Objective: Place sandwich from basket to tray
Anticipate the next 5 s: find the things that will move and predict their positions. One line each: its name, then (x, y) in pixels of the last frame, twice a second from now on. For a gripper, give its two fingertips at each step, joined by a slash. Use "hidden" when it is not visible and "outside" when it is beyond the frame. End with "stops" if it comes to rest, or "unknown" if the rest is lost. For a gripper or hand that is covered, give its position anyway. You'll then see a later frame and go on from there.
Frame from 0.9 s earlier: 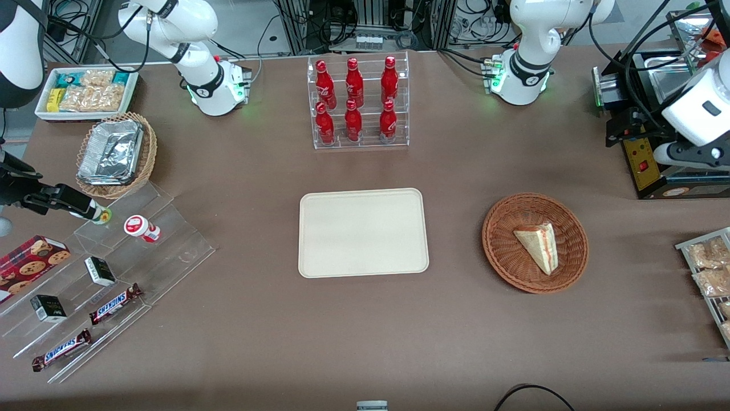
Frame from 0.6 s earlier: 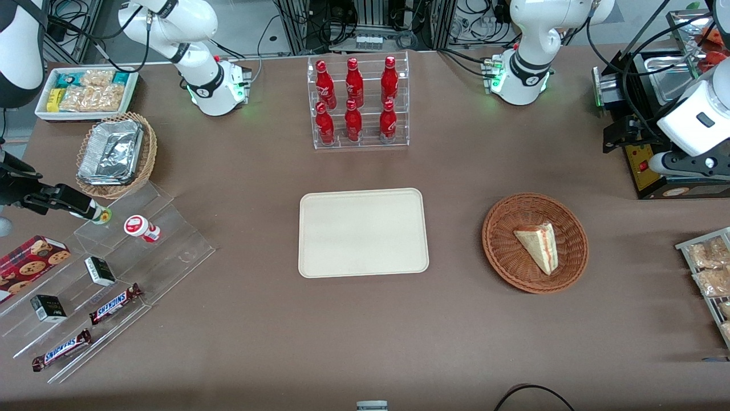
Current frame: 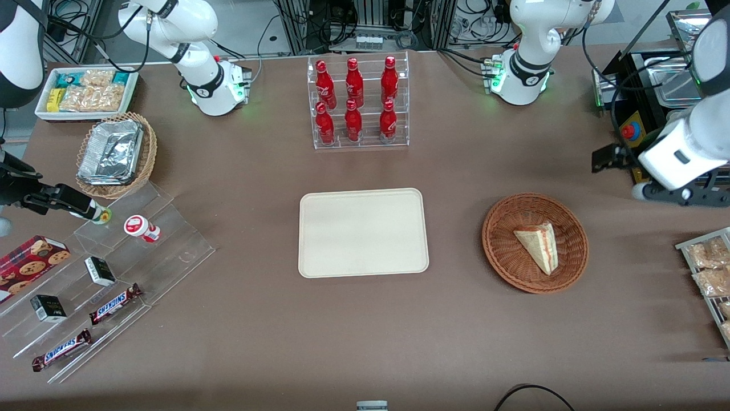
triangular sandwich: (538, 247) (538, 247) (538, 247) (538, 247) (538, 247) (538, 247) (539, 247) (539, 247) (539, 248) (528, 245) (490, 243)
gripper: (595, 168)/(641, 173) (581, 189)/(624, 192) (569, 204)/(608, 201) (556, 219)/(590, 207) (546, 223)/(577, 210) (537, 230)/(565, 217) (533, 238)/(559, 224) (528, 241)/(552, 227) (534, 240)/(544, 234) (534, 231)/(538, 230) (492, 227)/(497, 226)

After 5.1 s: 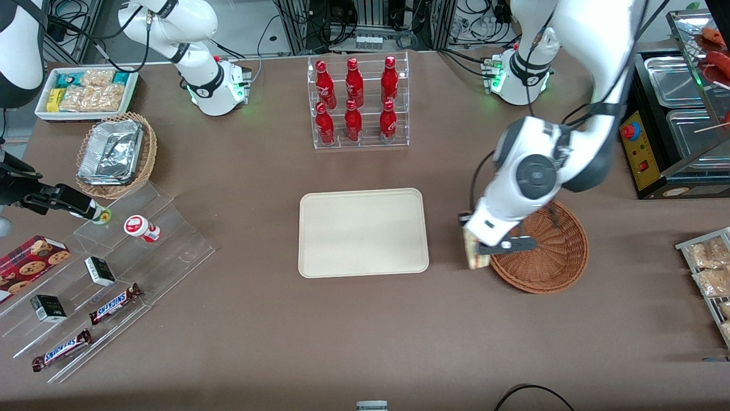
triangular sandwich: (477, 243) (425, 243) (391, 242) (370, 240) (365, 236) stops
gripper: (476, 226)/(482, 225) (424, 229)/(429, 228) (384, 228)/(389, 227) (366, 227)/(371, 226) (361, 223)/(366, 222) (354, 221)/(370, 219) (344, 223)/(375, 217) (356, 215)/(391, 210) (418, 225)/(456, 222) (490, 214)/(530, 217) (554, 190)/(596, 196)

